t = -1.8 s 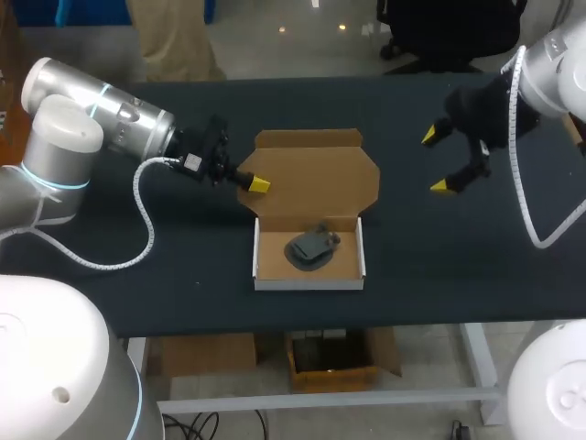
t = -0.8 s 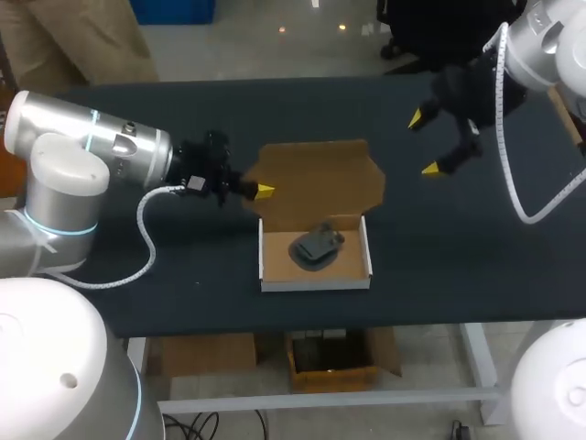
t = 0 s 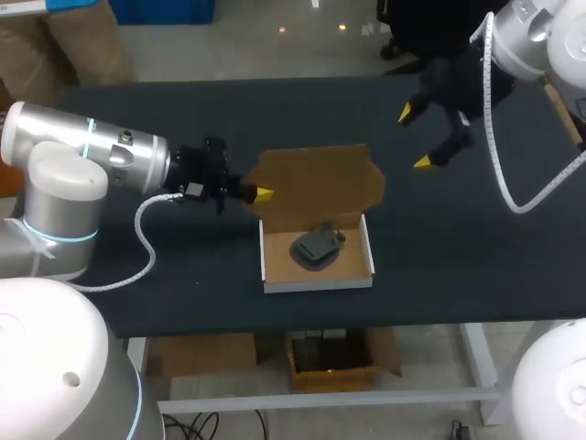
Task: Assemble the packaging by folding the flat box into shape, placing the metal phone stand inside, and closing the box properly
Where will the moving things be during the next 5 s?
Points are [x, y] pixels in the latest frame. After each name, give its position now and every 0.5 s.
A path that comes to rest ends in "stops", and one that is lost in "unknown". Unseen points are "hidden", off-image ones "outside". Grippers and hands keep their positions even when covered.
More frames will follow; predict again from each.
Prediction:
robot's right gripper: [414, 138] [413, 138] [408, 133] [381, 104] [347, 94] [327, 105] [319, 127] [314, 140] [314, 150] [313, 157] [311, 161]

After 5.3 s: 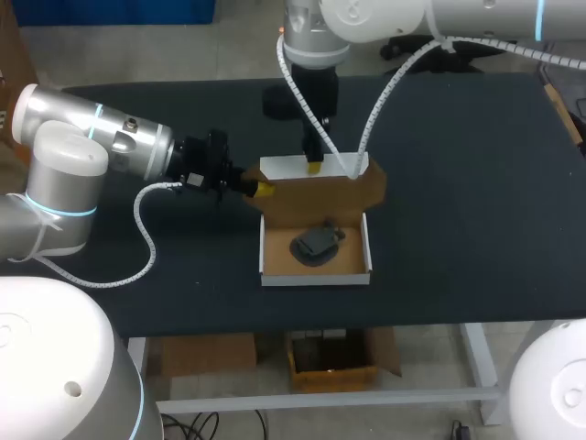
white cardboard mailer box: [315, 219] [315, 220] [315, 220] [315, 221] [314, 222] [314, 228] [316, 235] [317, 239] [316, 240] stops
robot's left gripper: [267, 185] [267, 185] [267, 185] [267, 185] [268, 184] [266, 191] [270, 203] [268, 204] [267, 204] [268, 207] [266, 209]
robot's right gripper: [311, 163] [309, 163] [319, 140] [332, 118] [338, 121] [355, 129] [363, 145] [359, 151] [375, 165] [382, 170] [377, 179]

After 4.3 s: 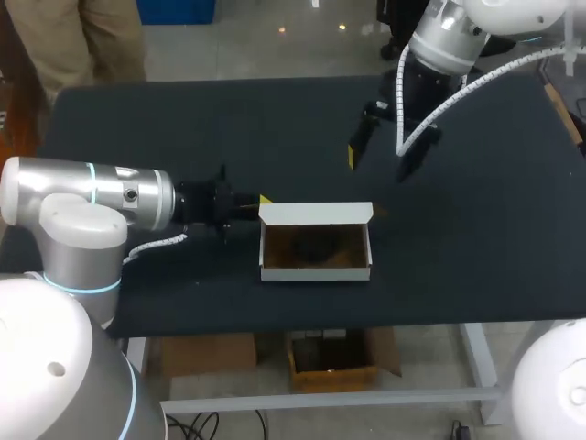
robot's left gripper: [268, 206] [267, 207] [266, 213] [265, 218] [265, 223] [263, 223] [256, 222] [227, 227] [213, 200] [217, 192] [232, 189]
robot's right gripper: [381, 169] [378, 173] [378, 188] [377, 206] [371, 217] [371, 226] [370, 228] [367, 230] [366, 233] [366, 236] [367, 240]

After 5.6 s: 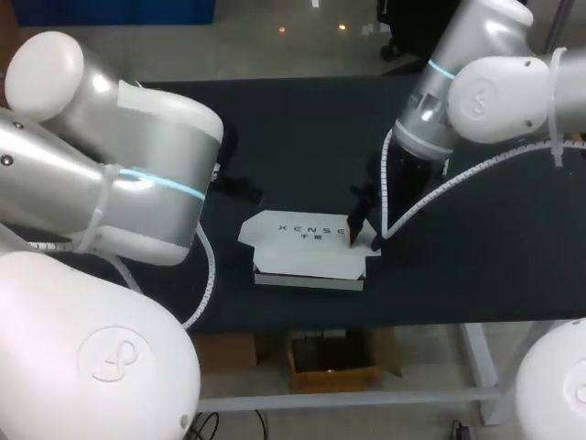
robot's left gripper: [238, 187] [238, 189] [246, 193] [253, 199] [258, 223] [258, 234] [260, 238] [257, 242] [257, 245] stops

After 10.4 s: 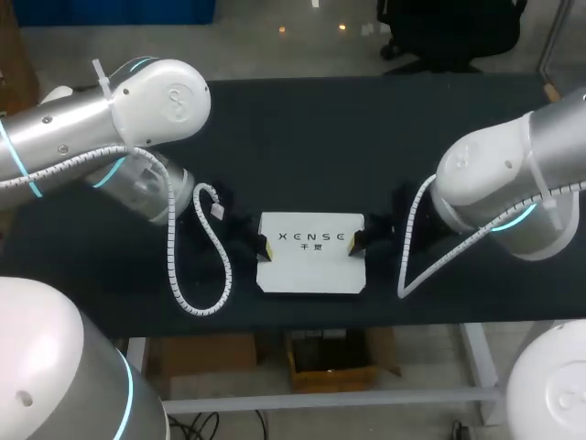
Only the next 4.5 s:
robot's left gripper: [260, 255] [260, 253] [261, 252] [262, 249] [260, 250] [259, 248] [260, 245] [259, 243] [260, 240] [261, 235]
robot's right gripper: [364, 255] [364, 255] [365, 254] [366, 250] [364, 248] [362, 246] [362, 242] [360, 240] [360, 236] [360, 233]

